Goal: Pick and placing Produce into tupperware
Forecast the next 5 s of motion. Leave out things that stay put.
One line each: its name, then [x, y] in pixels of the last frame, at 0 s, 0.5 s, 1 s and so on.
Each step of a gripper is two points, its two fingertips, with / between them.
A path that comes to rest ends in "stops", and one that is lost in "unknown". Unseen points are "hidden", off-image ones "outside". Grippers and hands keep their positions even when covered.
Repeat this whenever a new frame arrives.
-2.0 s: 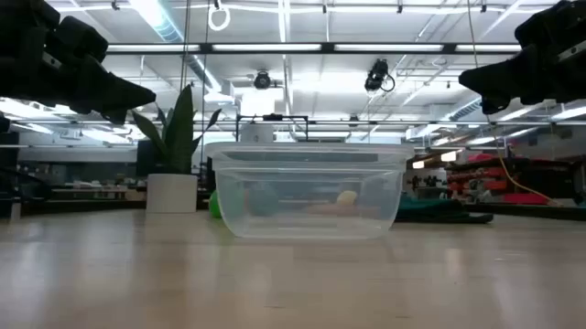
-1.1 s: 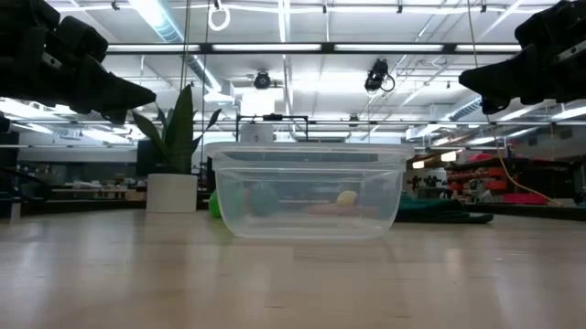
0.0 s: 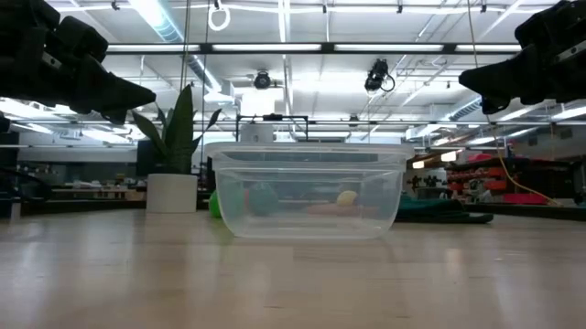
robot's left gripper: [155, 101]/[152, 98] [155, 101]/[152, 98] [155, 101]/[152, 98] [155, 101]/[152, 98] [155, 101]/[152, 98] [155, 100]/[152, 98] [154, 101]/[153, 97] [154, 101]/[153, 95] [164, 76]/[163, 71] [169, 48]/[169, 43] [200, 27]/[200, 24]
robot's right gripper: [460, 82]/[460, 82] [460, 82]/[460, 82] [460, 82]/[460, 82] [460, 82]/[460, 82] [460, 82]/[460, 82] [460, 82]/[460, 82] [460, 82]/[460, 82] [460, 81]/[460, 81] [452, 60]/[452, 60] [446, 38]/[446, 38] [409, 33]/[409, 33]

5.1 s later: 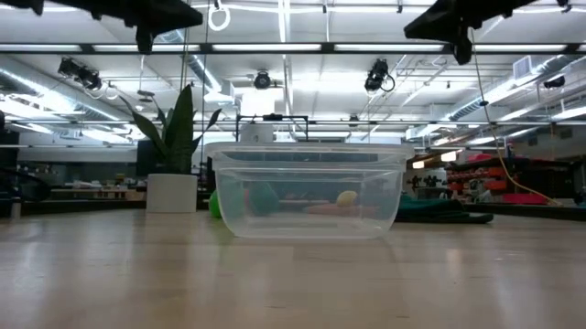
robot's left gripper: [204, 20]/[204, 18] [215, 2]/[215, 0] [220, 26]/[220, 26] [227, 35]/[227, 35] [236, 42]/[236, 42] stops
robot's right gripper: [405, 34]/[405, 34] [377, 48]/[377, 48] [359, 84]/[360, 89] [368, 128]/[366, 131] [381, 164]/[373, 160] [378, 186]/[369, 178] [376, 203]/[368, 192] [371, 206]/[364, 195] [370, 203]/[366, 197] [361, 194]/[358, 189] [363, 185]/[362, 182]

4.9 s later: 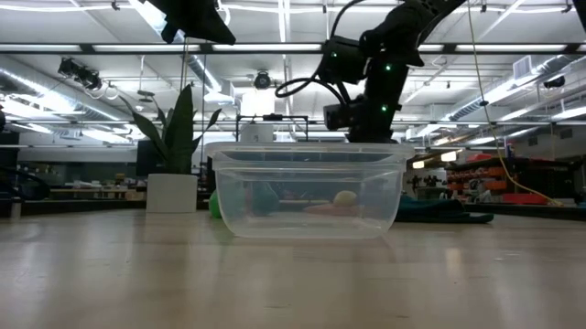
purple eggplant: [377, 202] [377, 202] [377, 202] [377, 202] [375, 201] [371, 200] [375, 179] [383, 143] [392, 107] [355, 121] [319, 135]
robot's left gripper: [235, 42]/[235, 42] [235, 43]/[236, 42] [234, 43]/[236, 42] [235, 42]/[235, 42] [235, 42]/[235, 42] [235, 43]/[235, 42] [234, 43]/[235, 42] [235, 43]/[235, 42] [235, 37]/[235, 37] [224, 23]/[224, 22] [219, 28]/[220, 26]
robot's right gripper: [357, 180]/[356, 177] [368, 189]/[366, 185] [376, 200]/[373, 193] [370, 202]/[368, 197] [366, 213]/[365, 208] [364, 204]/[364, 201] [360, 167]/[361, 166] [382, 114]/[379, 118] [386, 111]/[380, 118] [318, 97]/[315, 104] [308, 144]/[307, 149]

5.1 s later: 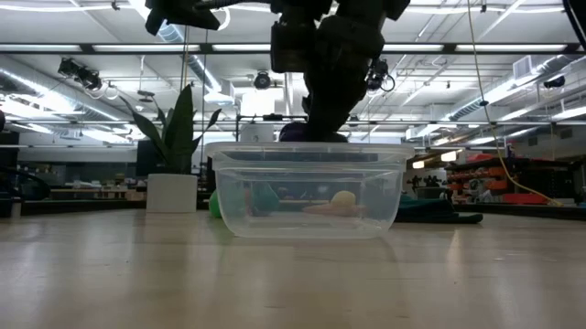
purple eggplant: [311, 138] [312, 159] [313, 181] [313, 197] [314, 207] stops
robot's right gripper: [308, 149]/[307, 153] [307, 183]/[307, 185] [307, 199]/[307, 201] [307, 199]/[308, 201] [311, 201]/[312, 201] [315, 183]/[316, 184] [346, 105]/[348, 110] [382, 126]/[383, 127] [390, 153]/[388, 154] [364, 161]/[361, 162] [353, 176]/[348, 176]

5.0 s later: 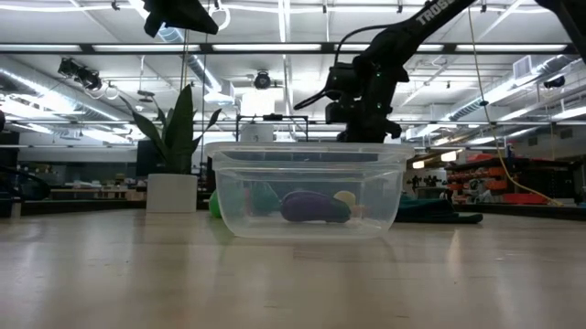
yellow lemon: [343, 200] [343, 200] [343, 200] [343, 200] [343, 200] [345, 187] [347, 159] [350, 132] [355, 102] [351, 82] [327, 103]
robot's left gripper: [218, 32]/[218, 31] [218, 32]/[218, 31] [218, 32]/[218, 31] [218, 32]/[218, 31] [218, 32]/[218, 31] [217, 32]/[218, 32] [217, 32]/[218, 32] [217, 32]/[218, 32] [217, 33]/[218, 32] [218, 31]/[219, 30] [205, 21]/[205, 21]
robot's right gripper: [353, 175]/[348, 175] [343, 164]/[334, 161] [344, 190]/[335, 187] [353, 198]/[345, 198] [355, 205]/[348, 206] [354, 205]/[350, 206] [352, 183]/[348, 184] [352, 135]/[349, 138] [354, 108]/[350, 117] [354, 71]/[351, 88] [321, 105]/[321, 120]

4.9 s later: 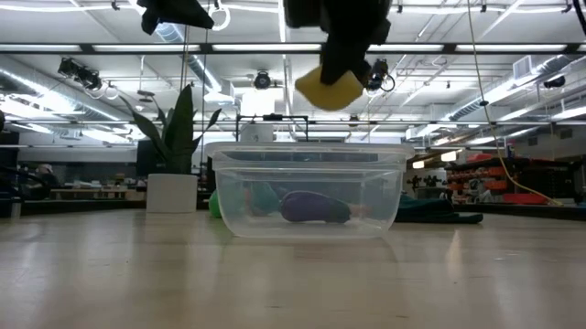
yellow lemon: [330, 88] [319, 146] [322, 172] [330, 180] [333, 181] [339, 195] [341, 203] stops
robot's left gripper: [213, 26]/[213, 25] [188, 9]/[188, 8] [184, 11]/[185, 9] [184, 12]/[184, 11] [184, 12]/[184, 11] [184, 12]/[184, 11] [183, 14]/[183, 13] [184, 17]/[184, 16] [214, 33]/[216, 28] [252, 45]/[259, 31] [255, 64]/[262, 61]
robot's right gripper: [327, 88]/[326, 105] [314, 148]/[315, 158] [321, 176]/[318, 182] [329, 183]/[323, 188] [336, 184]/[330, 189] [336, 184]/[329, 189] [341, 161]/[334, 168] [357, 86]/[357, 98] [379, 78]/[382, 84] [404, 79]/[405, 83] [449, 97]/[447, 100]

